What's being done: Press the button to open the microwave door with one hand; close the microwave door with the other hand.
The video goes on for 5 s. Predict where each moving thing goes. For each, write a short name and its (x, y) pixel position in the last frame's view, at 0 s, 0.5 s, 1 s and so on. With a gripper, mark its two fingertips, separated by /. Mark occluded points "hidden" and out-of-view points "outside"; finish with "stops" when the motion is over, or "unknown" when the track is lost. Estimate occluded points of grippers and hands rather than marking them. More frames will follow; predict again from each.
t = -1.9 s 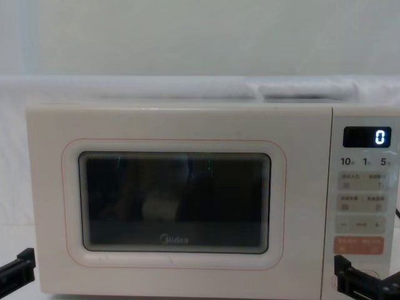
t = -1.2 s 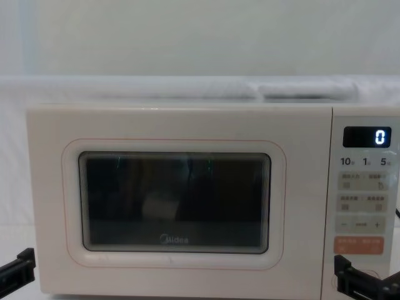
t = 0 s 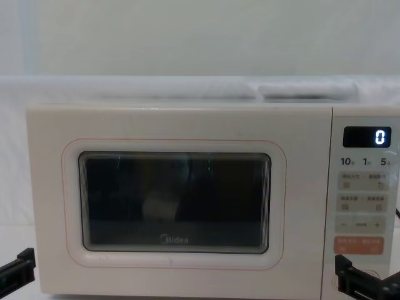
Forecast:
right gripper: (339, 262)/(399, 251) (351, 259)/(392, 251) (359, 259)/(388, 253) (367, 258)/(384, 255) (374, 260)/(380, 259) (373, 272)/(379, 271) (366, 282)/(373, 281) (358, 285)/(365, 284) (356, 283)/(362, 283) (354, 280)/(361, 279) (353, 278)/(360, 278)

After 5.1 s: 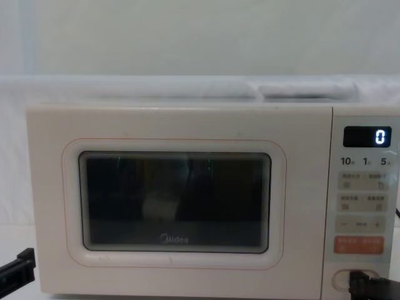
cream microwave door: (180, 201) (168, 211) (157, 221) (37, 214) (27, 214) stops
right gripper: (352, 278)/(359, 277) (349, 278)/(356, 277) (345, 277)/(352, 276) (353, 276)/(359, 275) (369, 278)/(376, 277) (358, 288)/(375, 279) (344, 298)/(373, 281) (340, 299)/(378, 279) (337, 299)/(383, 278) stops

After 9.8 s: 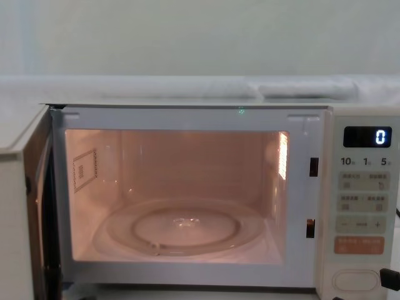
cream microwave door: (27, 214) (28, 214) (100, 218) (163, 220) (184, 214) (184, 213) (186, 210) (185, 206) (183, 203) stops
left gripper: outside outside outside (116, 155)/(108, 153) (161, 150)/(153, 148) (173, 149)/(165, 147) (178, 145)/(171, 144) (185, 140)/(177, 139) stops

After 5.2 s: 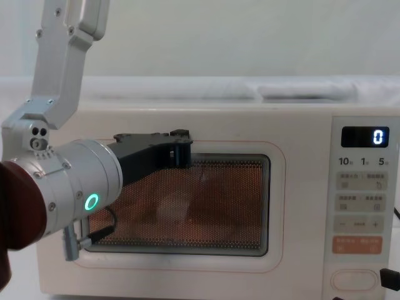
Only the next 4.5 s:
left gripper: (187, 138)/(179, 137) (186, 139)/(179, 138) (183, 141)/(171, 141) (175, 144)/(155, 144) (151, 170)/(111, 167) (120, 210)/(57, 203) (102, 245)/(38, 236) (100, 248)/(35, 240) (97, 251)/(32, 244) (94, 254)/(29, 247)

